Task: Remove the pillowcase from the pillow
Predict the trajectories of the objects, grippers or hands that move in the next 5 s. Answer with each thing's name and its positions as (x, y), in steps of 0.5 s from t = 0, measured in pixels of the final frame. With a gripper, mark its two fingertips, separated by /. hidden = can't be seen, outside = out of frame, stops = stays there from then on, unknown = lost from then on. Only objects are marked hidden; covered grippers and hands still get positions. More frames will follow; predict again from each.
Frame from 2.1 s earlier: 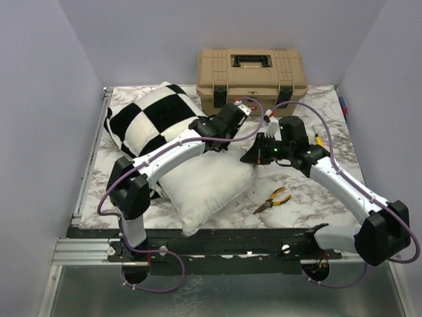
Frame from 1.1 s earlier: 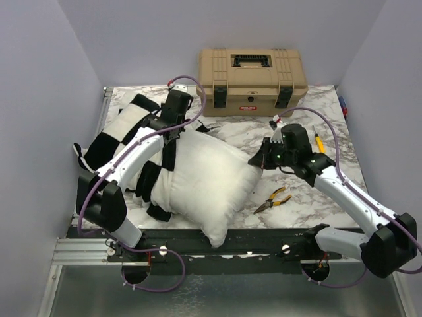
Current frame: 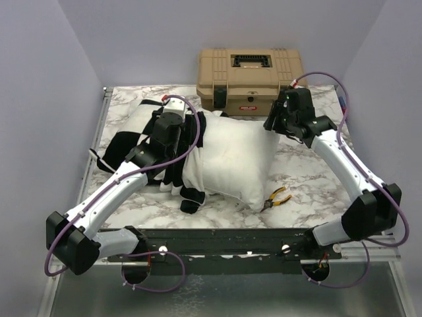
white pillow: (199, 155) (199, 155) (199, 155) (199, 155) (199, 153) (199, 152) (199, 151) (200, 150) (207, 146) (216, 150) (216, 158)
black and white checkered pillowcase: (150, 149) (150, 149) (150, 149) (151, 149) (154, 150) (157, 151) (158, 151) (159, 150) (158, 148) (161, 143) (161, 141)
robot's left gripper: (166, 125)/(185, 128) (161, 129)/(180, 131) (151, 138)/(172, 138) (154, 144)/(174, 144) (171, 156)/(188, 158) (178, 156)/(193, 160) (185, 162)/(198, 167) (192, 167)/(194, 168) (173, 151)/(173, 151) (163, 127)/(163, 127) (152, 133)/(157, 132)
robot's right gripper: (265, 125)/(278, 128) (235, 155)/(257, 149) (211, 191)/(231, 174) (214, 190)/(233, 175) (226, 182)/(236, 176) (231, 176)/(231, 176) (231, 175)/(231, 175) (230, 175)/(230, 175) (242, 159)/(242, 159) (257, 157)/(257, 157) (236, 168)/(244, 164)

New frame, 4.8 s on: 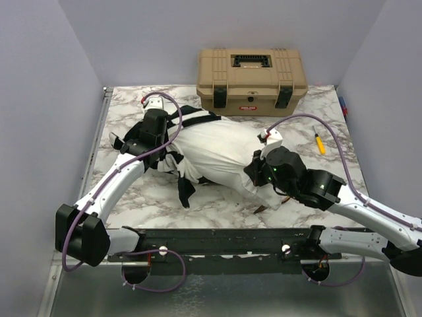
white pillow: (215, 153) (217, 163) (218, 165) (218, 166) (221, 163) (224, 168) (223, 174) (223, 175) (228, 168) (231, 163) (232, 160)
black and white checkered pillowcase: (160, 143) (161, 138) (162, 137) (162, 137) (163, 135) (168, 137) (169, 135) (168, 135) (170, 144) (170, 149) (169, 149)
robot's left gripper: (159, 133)/(159, 133) (148, 131)/(161, 129) (155, 130)/(172, 130) (158, 131)/(174, 131) (162, 130)/(178, 131) (175, 113)/(192, 115) (199, 125)/(213, 128) (192, 124)/(192, 124) (168, 119)/(168, 119) (159, 117)/(159, 117) (161, 117)/(170, 116)
robot's right gripper: (247, 167)/(247, 167) (224, 155)/(242, 146) (238, 124)/(257, 125) (226, 138)/(232, 139) (224, 122)/(224, 122) (222, 141)/(223, 140) (222, 146)/(223, 146) (228, 146)/(228, 146) (251, 139)/(251, 139) (261, 135)/(261, 135) (263, 134)/(267, 135)

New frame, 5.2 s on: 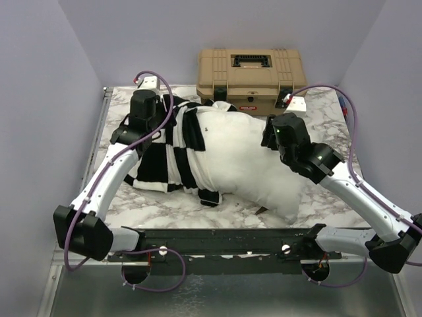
white pillow: (232, 157) (236, 152) (236, 152) (237, 153) (238, 153) (244, 153) (253, 161) (256, 171) (246, 177) (237, 180) (238, 182)
black and white checkered pillowcase: (169, 149) (171, 148) (173, 148) (180, 149) (184, 149) (184, 147) (179, 147) (172, 147) (166, 142) (165, 137) (165, 138)
robot's left gripper: (157, 115)/(173, 113) (151, 134)/(171, 133) (157, 150)/(176, 150) (169, 160)/(187, 160) (185, 170)/(202, 170) (194, 167)/(195, 167) (180, 147)/(180, 147) (145, 142)/(145, 142) (145, 145)/(145, 145) (150, 145)/(150, 145) (152, 146)/(152, 146)
robot's right gripper: (265, 132)/(279, 133) (248, 147)/(272, 140) (235, 174)/(256, 161) (234, 177)/(251, 165) (238, 171)/(239, 171) (243, 168)/(243, 168) (264, 159)/(265, 159) (295, 163)/(295, 163) (252, 172)/(268, 165) (211, 148)/(232, 134) (204, 160)/(217, 154)

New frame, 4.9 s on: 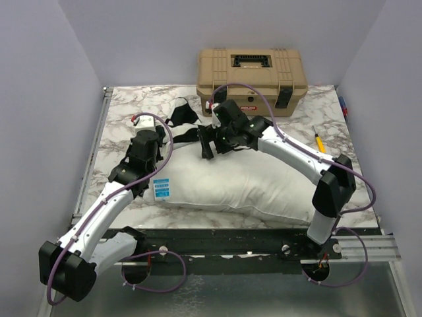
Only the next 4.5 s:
white pillow: (237, 181) (249, 186) (266, 184) (276, 173) (295, 153) (292, 160) (290, 165) stops
black and white checkered pillowcase: (165, 137) (169, 140) (169, 145) (161, 149) (154, 156) (153, 161) (152, 165) stops
robot's left gripper: (152, 145)/(152, 145) (150, 146)/(150, 146) (140, 145)/(140, 145) (120, 149)/(120, 149) (110, 150)/(110, 150) (91, 149)/(108, 139) (68, 143)/(93, 131) (82, 158)/(103, 146) (86, 164)/(104, 152) (86, 164)/(103, 152)
robot's right gripper: (203, 157)/(220, 149) (219, 161)/(219, 161) (257, 157)/(257, 157) (288, 145)/(288, 145) (306, 133)/(306, 133) (281, 132)/(300, 134) (323, 132)/(350, 144) (349, 152)/(375, 168) (362, 160)/(383, 178) (365, 161)/(385, 179)

